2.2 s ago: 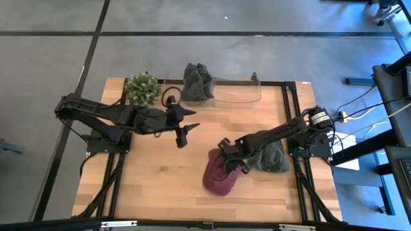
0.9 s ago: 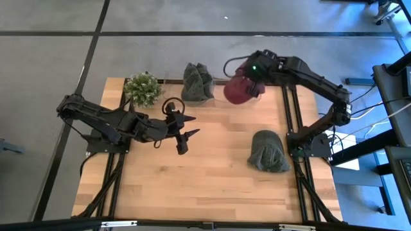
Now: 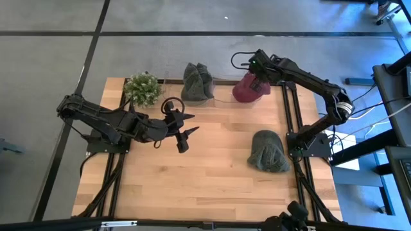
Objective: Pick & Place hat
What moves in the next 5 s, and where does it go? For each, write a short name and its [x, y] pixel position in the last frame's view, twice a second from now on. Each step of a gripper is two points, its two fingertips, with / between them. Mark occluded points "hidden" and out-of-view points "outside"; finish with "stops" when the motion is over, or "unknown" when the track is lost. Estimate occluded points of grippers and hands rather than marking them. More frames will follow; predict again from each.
dark green cap: [268, 153] [268, 153] [268, 153] [268, 153] [268, 153] [268, 153] [268, 153] [261, 155] [231, 166] [224, 166] [217, 167]
robot's left gripper: [195, 116]/[199, 126] [195, 116]/[199, 126] [195, 116]/[199, 126] [195, 116]/[199, 126] [197, 121]/[200, 131] [197, 121]/[200, 131] [197, 121]/[200, 131] [197, 121]/[200, 131] [197, 122]/[200, 132] [202, 126]/[205, 136] [216, 135]/[219, 145]
robot's right gripper: [261, 75]/[262, 74] [255, 81]/[256, 80] [258, 81]/[262, 76] [255, 83]/[259, 77] [256, 135]/[261, 130] [264, 166]/[270, 163] [263, 167]/[270, 166] [258, 170]/[260, 168] [243, 177]/[243, 176] [231, 173]/[230, 172] [230, 172]/[230, 170]

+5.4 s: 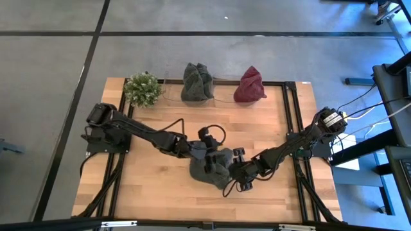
dark green cap: [212, 167] [212, 167] [212, 167] [209, 167] [204, 165] [202, 163] [202, 162] [200, 148] [194, 114] [187, 81] [184, 80]
robot's left gripper: [223, 144]/[225, 154] [229, 153]/[230, 162] [226, 154]/[226, 164] [223, 159]/[223, 168] [221, 159]/[221, 169] [220, 158]/[220, 167] [218, 160]/[218, 164] [216, 159]/[216, 159] [206, 125]/[206, 125] [193, 73]/[193, 73] [184, 63]/[184, 63]
robot's right gripper: [232, 174]/[230, 167] [239, 167]/[241, 160] [232, 176]/[234, 169] [228, 175]/[229, 171] [226, 167]/[226, 165] [221, 160]/[221, 158] [221, 160]/[221, 158] [221, 162]/[221, 156] [237, 131]/[240, 123] [243, 107]/[248, 100] [247, 93]/[254, 88]

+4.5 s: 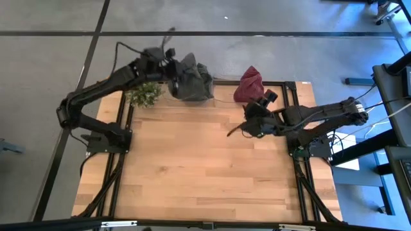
robot's left gripper: [192, 72]/[193, 72] [184, 63]/[184, 63] [183, 70]/[183, 70] [188, 76]/[188, 76] [188, 74]/[188, 74] [187, 72]/[187, 72] [188, 71]/[188, 71] [190, 75]/[190, 77] [188, 70]/[190, 78] [185, 78]/[186, 87] [184, 74]/[186, 83]
robot's right gripper: [243, 106]/[248, 99] [247, 92]/[254, 87] [246, 90]/[253, 86] [242, 92]/[248, 88] stops

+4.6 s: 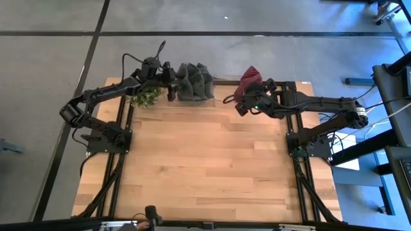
robot's left gripper: [185, 78]/[186, 86] [185, 74]/[187, 83] [187, 75]/[190, 83] [184, 74]/[187, 82] [176, 89]/[178, 98] [160, 107]/[158, 117] [155, 109]/[155, 118] [158, 107]/[159, 115] [159, 108]/[161, 116] stops
robot's right gripper: [242, 93]/[249, 88] [242, 93]/[248, 88] [241, 93]/[247, 88] [241, 94]/[246, 89] [220, 106]/[223, 99] [246, 109]/[248, 103] [262, 108]/[264, 101] [274, 107]/[276, 100] [275, 110]/[277, 103] [266, 113]/[268, 107] [262, 116]/[264, 110]

